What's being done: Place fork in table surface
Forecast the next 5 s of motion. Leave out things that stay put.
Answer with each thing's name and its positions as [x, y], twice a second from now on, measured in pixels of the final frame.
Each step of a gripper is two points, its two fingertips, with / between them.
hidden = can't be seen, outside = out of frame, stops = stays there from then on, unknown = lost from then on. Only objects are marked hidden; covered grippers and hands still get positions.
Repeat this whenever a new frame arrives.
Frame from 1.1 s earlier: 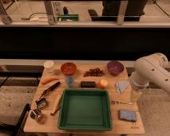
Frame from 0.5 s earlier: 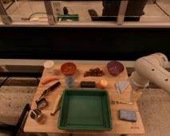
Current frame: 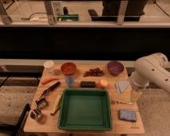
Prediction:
robot's right gripper: [133, 100]/[128, 80] [133, 99]/[128, 80] [133, 99]/[128, 80] [132, 102]/[127, 82] [132, 103]/[126, 84] [134, 110]/[127, 90] [132, 111]/[125, 91] [132, 111]/[125, 92] [128, 108]/[123, 89] [127, 107]/[122, 88] [126, 106]/[121, 88]

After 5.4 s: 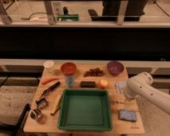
silver fork: [122, 103] [122, 103] [122, 103] [122, 103] [122, 103] [122, 103] [122, 103] [122, 102] [123, 101] [125, 99] [127, 96]
robot's right gripper: [126, 106]/[121, 88] [125, 103]/[122, 91] [124, 104]/[121, 91] [123, 105]/[120, 92] [124, 106]/[121, 94] [124, 106]/[121, 95] [123, 103]/[122, 98] [122, 102]/[122, 100] [123, 101]/[122, 99] [125, 97]/[124, 95] [126, 95]/[125, 93]

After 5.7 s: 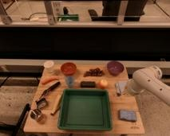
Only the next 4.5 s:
silver fork: [127, 94] [128, 95] [127, 97] [127, 99] [126, 101] [125, 102] [125, 102] stops
robot's right gripper: [126, 93]/[125, 91] [126, 94]/[125, 92] [127, 95]/[126, 93] [126, 97]/[126, 96] [126, 100]/[125, 98] [126, 101]/[125, 99] [126, 105]/[124, 96] [128, 108]/[123, 92] [128, 109]/[123, 92] [130, 105]/[125, 88]

